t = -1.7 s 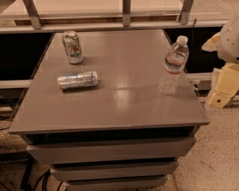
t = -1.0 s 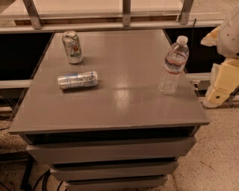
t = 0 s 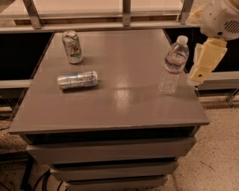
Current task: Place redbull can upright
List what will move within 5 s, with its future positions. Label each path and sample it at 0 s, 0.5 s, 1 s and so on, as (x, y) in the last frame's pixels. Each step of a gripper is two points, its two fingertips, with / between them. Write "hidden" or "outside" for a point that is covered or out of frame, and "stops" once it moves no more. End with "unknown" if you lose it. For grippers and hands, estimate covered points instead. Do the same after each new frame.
robot gripper with yellow fingers: (192, 83)/(186, 23) (177, 82)/(166, 22) (161, 81)/(147, 21) (147, 82)/(129, 22) (135, 87)/(115, 30) (124, 94)/(103, 40) (120, 96)/(100, 43) (119, 94)/(100, 41) (112, 91)/(97, 40) (104, 88)/(91, 38) (96, 85)/(85, 37)

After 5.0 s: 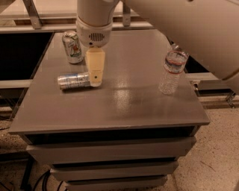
robot gripper with yellow fingers: (96, 85)/(85, 37) (86, 86)/(78, 39) (76, 88)/(71, 40) (69, 91)/(69, 44) (62, 95)/(67, 47) (58, 98)/(65, 49) (54, 100)/(62, 52) (52, 102)/(61, 56) (53, 100)/(61, 65) (54, 98)/(61, 71) (56, 94)/(62, 74)

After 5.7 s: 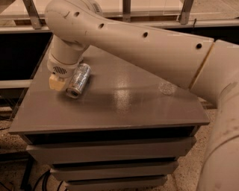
silver and blue Red Bull can: (79, 81) (80, 81) (80, 81) (79, 81) (79, 81) (79, 81) (79, 81) (79, 81) (80, 81) (83, 82) (84, 79)
robot gripper with yellow fingers: (59, 90)/(63, 77) (57, 95)/(60, 68) (56, 101)/(58, 60) (63, 106)/(50, 60) (71, 108)/(46, 63) (79, 110)/(49, 67) (86, 110)/(52, 69) (90, 109)/(55, 70) (92, 108)/(61, 77) (90, 106)/(69, 87) (81, 100)/(71, 88)

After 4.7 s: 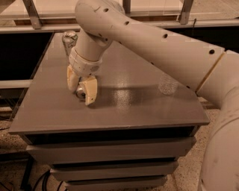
silver and blue Red Bull can: (86, 83) (84, 78) (85, 76) (81, 69) (79, 63) (77, 62) (77, 65) (76, 66) (74, 68) (73, 70) (73, 70)
robot gripper with yellow fingers: (87, 104)/(72, 91) (80, 99)/(71, 88) (79, 97)/(70, 86) (74, 91)/(65, 80) (70, 82)/(62, 72) (64, 80)/(58, 69) (59, 80)/(56, 68) (55, 78)/(54, 66) (50, 75)/(53, 65) (47, 73)/(52, 63) (47, 72)/(52, 62)

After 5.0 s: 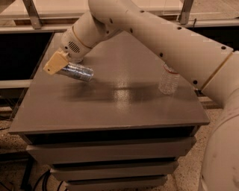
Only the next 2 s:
silver and blue Red Bull can: (73, 70) (75, 72) (76, 72) (79, 72) (78, 69)
robot gripper with yellow fingers: (47, 72)/(52, 62) (48, 73)/(53, 64) (49, 75)/(53, 65) (44, 82)/(63, 51) (45, 84)/(65, 48)

